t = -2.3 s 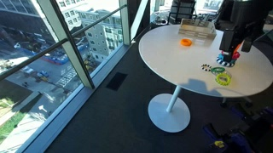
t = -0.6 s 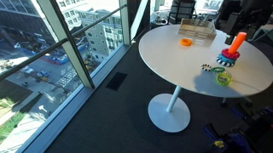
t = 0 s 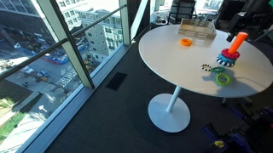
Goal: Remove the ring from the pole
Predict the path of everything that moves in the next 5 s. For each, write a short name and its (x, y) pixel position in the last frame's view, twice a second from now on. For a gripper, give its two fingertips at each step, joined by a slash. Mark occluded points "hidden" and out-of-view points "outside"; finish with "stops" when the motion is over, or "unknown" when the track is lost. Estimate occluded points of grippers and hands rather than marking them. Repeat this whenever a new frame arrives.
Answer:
gripper: (250, 40)/(229, 42) (251, 45)/(231, 46) (252, 46)/(231, 47) (251, 48)/(230, 48) (250, 50)/(230, 48) (245, 52)/(227, 50) (246, 55)/(228, 51) (241, 56)/(224, 51) (238, 58)/(222, 53) (236, 59)/(221, 53) (235, 60)/(220, 54)

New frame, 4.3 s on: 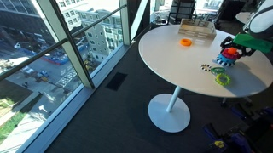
gripper: (237, 59)/(221, 53) (235, 60)/(220, 54) (236, 59)/(221, 53) (238, 60)/(222, 53) (236, 59)/(223, 53) (237, 58)/(224, 52) (239, 53)/(227, 46) (243, 46)/(230, 39) (245, 49)/(229, 41) (245, 52)/(229, 46) (243, 54)/(227, 48)

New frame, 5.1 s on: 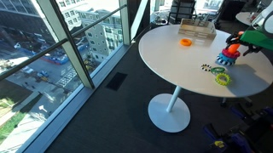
pink ring: (231, 53) (231, 53) (231, 53) (230, 53) (230, 52) (231, 51) (231, 49) (233, 41) (238, 33) (240, 25) (232, 23)
gripper: (243, 55)/(226, 49) (241, 57)/(225, 51) (237, 57)/(222, 52) (237, 57)/(221, 52) (237, 57)/(222, 52) (236, 57)/(222, 52) (236, 54)/(223, 49) (238, 46)/(225, 41) (242, 38)/(229, 32) (247, 29)/(233, 22) (241, 25)/(228, 17)

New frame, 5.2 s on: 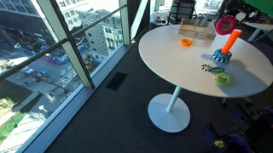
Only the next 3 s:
pink ring: (226, 25) (170, 75) (128, 136) hidden (72, 146) (80, 128) (87, 125)
gripper: (236, 25)/(223, 17) (227, 30)/(214, 24) (227, 39)/(212, 33) (232, 43)/(215, 40) (240, 40)/(222, 39) (251, 34)/(232, 33) (269, 19)/(247, 19)

